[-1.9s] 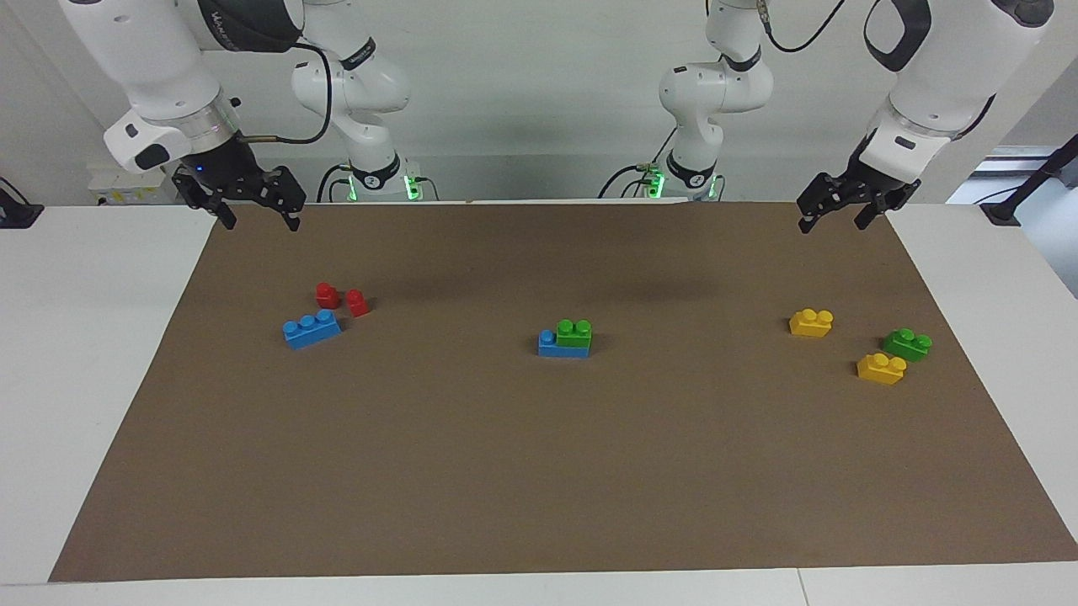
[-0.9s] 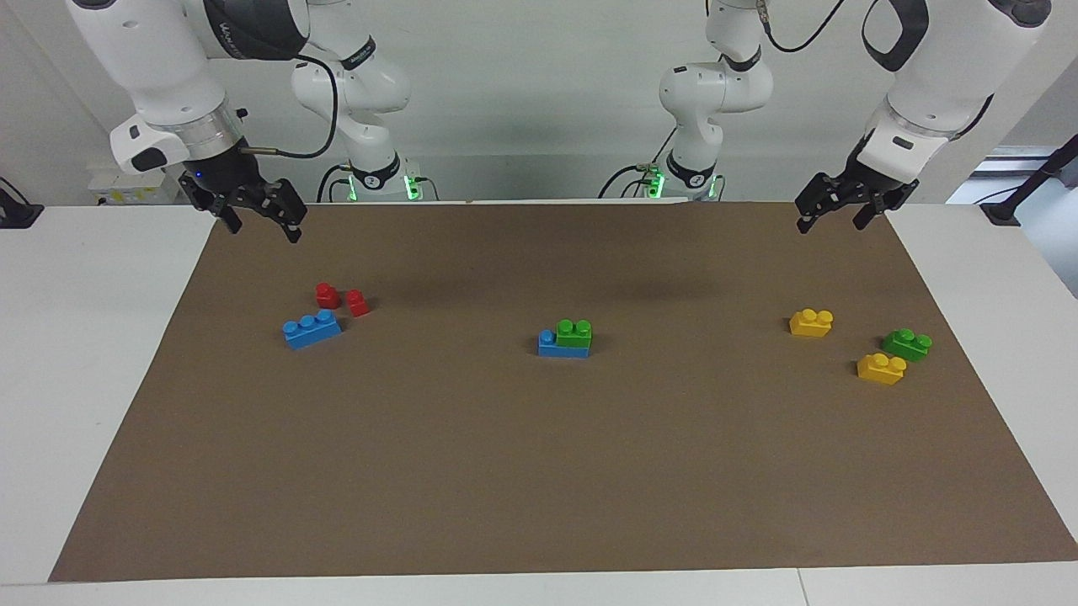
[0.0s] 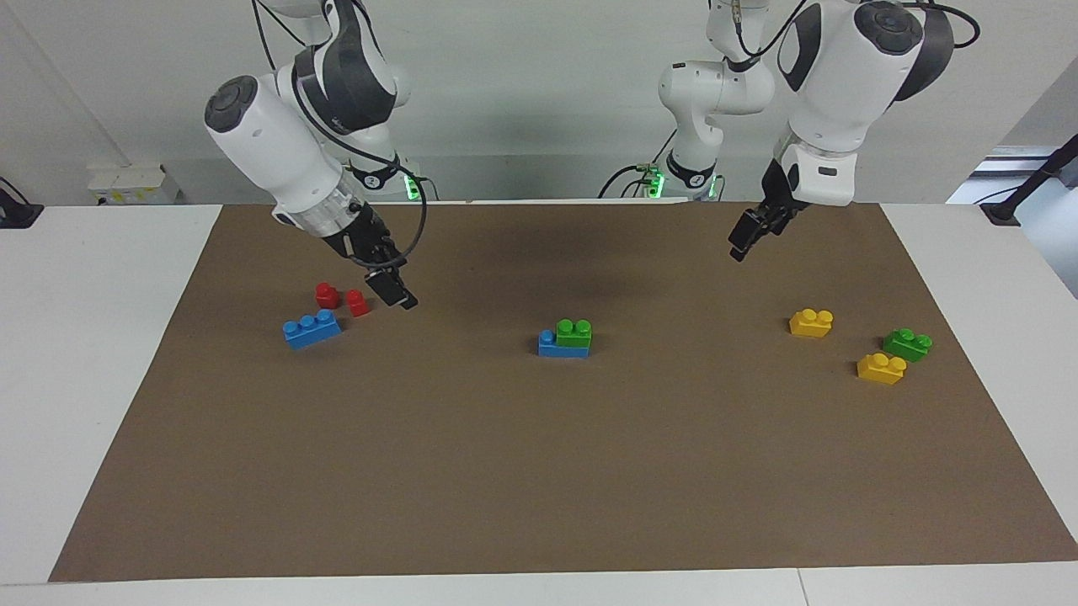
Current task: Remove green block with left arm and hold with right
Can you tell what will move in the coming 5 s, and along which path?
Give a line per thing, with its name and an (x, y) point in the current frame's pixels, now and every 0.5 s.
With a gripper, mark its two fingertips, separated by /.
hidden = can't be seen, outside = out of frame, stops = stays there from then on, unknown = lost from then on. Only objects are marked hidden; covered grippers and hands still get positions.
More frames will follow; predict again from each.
green block: (574, 333) (574, 333) (574, 333) (574, 333) (574, 333) (574, 333) (574, 335) (574, 337) (575, 336) (588, 330) (640, 320)
long blue block: (564, 345) (564, 345) (564, 345) (564, 345) (564, 345) (564, 345) (566, 348) (566, 348) (566, 348) (565, 349) (526, 353)
robot's left gripper: (738, 257)/(772, 233) (679, 279)/(691, 244) (639, 299)/(635, 261) (620, 318)/(609, 280) (610, 329)/(599, 292) (595, 338)/(583, 302) (590, 346)/(578, 310) (586, 347)/(573, 312) (582, 345)/(575, 322) (585, 340)/(581, 328) (653, 324)/(647, 310)
robot's right gripper: (404, 268)/(414, 305) (466, 293)/(469, 334) (498, 314)/(499, 353) (524, 323)/(524, 362) (535, 332)/(537, 369) (543, 333)/(544, 369) (549, 344)/(549, 361) (549, 346)/(550, 360) (549, 346)/(550, 360) (551, 346)/(552, 360) (532, 354)/(532, 368)

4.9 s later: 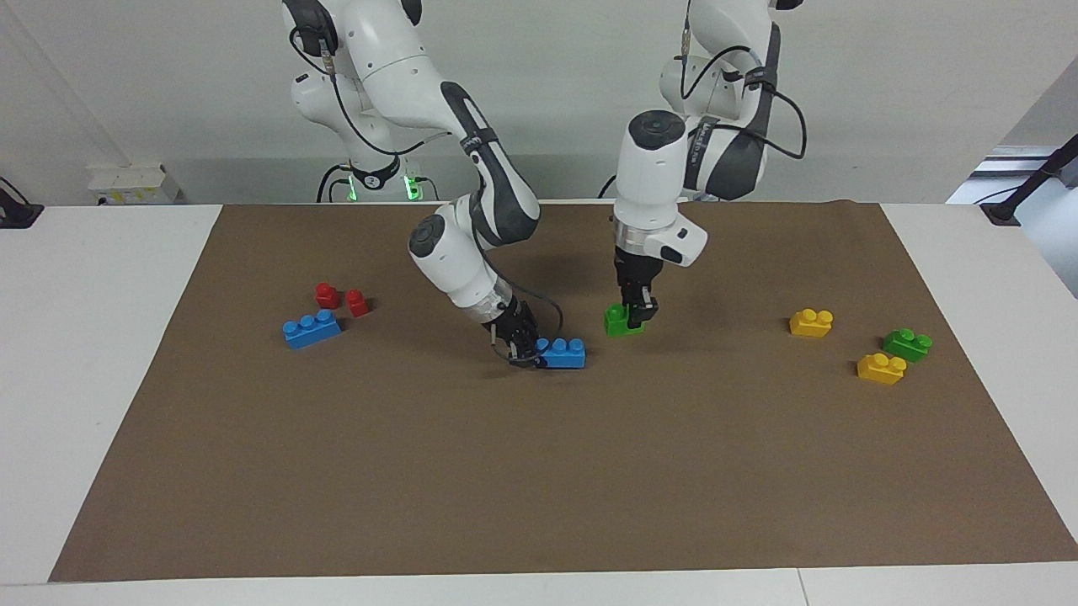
green block: (623, 320) (696, 320) (776, 324) (811, 352) (811, 376) (810, 387) stops
long blue block: (559, 353) (418, 352) (365, 358) (360, 364) stops
robot's left gripper: (634, 327)/(628, 314) (709, 329)/(705, 314) (793, 335)/(791, 321) (827, 363)/(827, 349) (822, 390)/(823, 376) (819, 399)/(820, 386) (829, 409)/(836, 374) (833, 385)/(858, 357) (831, 328)/(872, 311) (824, 258)/(874, 249) (815, 230)/(869, 225)
robot's right gripper: (544, 352)/(544, 365) (409, 351)/(408, 367) (344, 359)/(342, 374) (348, 366)/(347, 381) (346, 353)/(342, 389) (312, 305)/(320, 342) (256, 245)/(298, 262) (227, 221)/(283, 227) (221, 221)/(278, 229) stops

